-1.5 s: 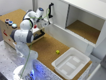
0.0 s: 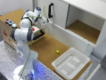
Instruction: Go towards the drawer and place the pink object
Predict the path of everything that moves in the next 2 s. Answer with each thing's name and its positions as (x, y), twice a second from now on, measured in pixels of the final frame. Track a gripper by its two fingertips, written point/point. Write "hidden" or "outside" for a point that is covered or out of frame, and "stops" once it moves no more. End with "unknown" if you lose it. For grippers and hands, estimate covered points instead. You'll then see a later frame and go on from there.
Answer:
gripper: (37, 23)/(33, 25) (41, 22)/(36, 24) (43, 25)/(37, 26) (44, 26)/(37, 27) (44, 27)/(37, 27)

